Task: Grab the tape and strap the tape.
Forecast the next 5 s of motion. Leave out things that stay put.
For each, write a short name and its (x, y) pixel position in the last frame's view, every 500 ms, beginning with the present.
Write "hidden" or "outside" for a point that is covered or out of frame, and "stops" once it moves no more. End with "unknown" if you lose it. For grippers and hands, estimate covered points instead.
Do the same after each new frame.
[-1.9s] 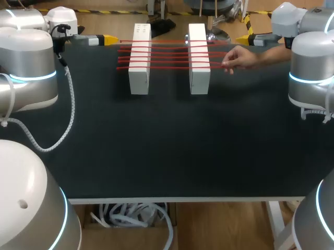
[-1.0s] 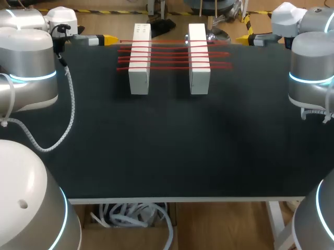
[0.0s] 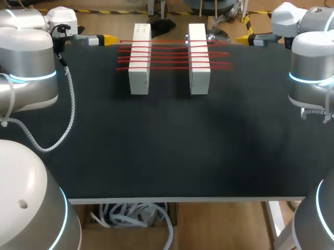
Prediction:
robot's left gripper: (99, 33) (99, 33) (103, 38) (102, 48) (103, 57) (106, 62) (110, 66) (114, 68) stops

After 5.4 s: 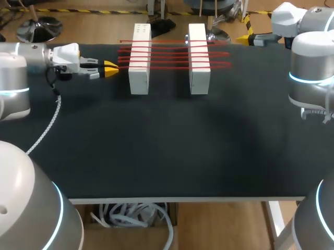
red cable tie: (173, 68) (176, 70) (178, 71) (180, 71) (177, 73) (162, 77) (170, 64) (173, 50) (174, 48) (175, 47) (173, 49)
robot's left gripper: (114, 68) (119, 63) (126, 62) (136, 65) (124, 72) (103, 75) (109, 68) (109, 50) stops

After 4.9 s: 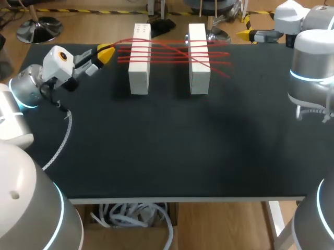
robot's right gripper: (255, 25) (257, 33) (254, 42) (246, 48) (247, 48) (247, 48) (247, 50) (241, 56) (225, 58) (220, 60) (218, 57)

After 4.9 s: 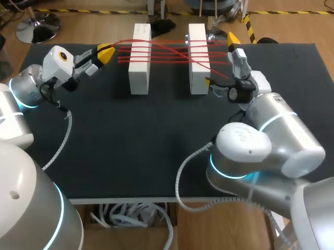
red cable tie: (173, 51) (173, 51) (173, 51) (173, 51) (174, 48) (175, 47) (175, 48) (175, 47) (176, 45) (177, 43) (175, 46)
robot's right gripper: (218, 58) (219, 53) (222, 51) (225, 51) (223, 52) (221, 53) (218, 56) (217, 58) (216, 57) (213, 54) (209, 52)

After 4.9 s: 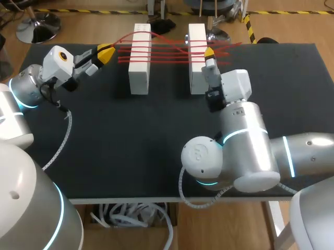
red cable tie: (176, 46) (171, 47) (169, 47) (166, 47) (166, 47) (168, 48) (167, 53) (167, 56) (169, 59) stops
robot's right gripper: (210, 53) (204, 51) (199, 50) (199, 51) (199, 51) (201, 46) (197, 44) stops

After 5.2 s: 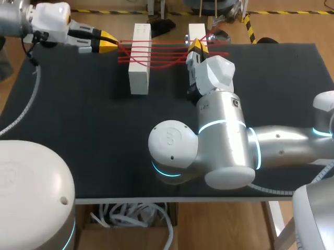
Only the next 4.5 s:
red cable tie: (171, 61) (171, 61) (171, 60) (172, 60) (172, 60) (172, 60) (170, 62) (165, 65) (160, 70) (158, 70)
robot's left gripper: (113, 42) (116, 39) (119, 39) (121, 37) stops
robot's right gripper: (198, 43) (198, 43) (198, 44) (198, 44) (198, 44) (198, 44) (199, 47) (192, 50) (182, 56) (177, 53)

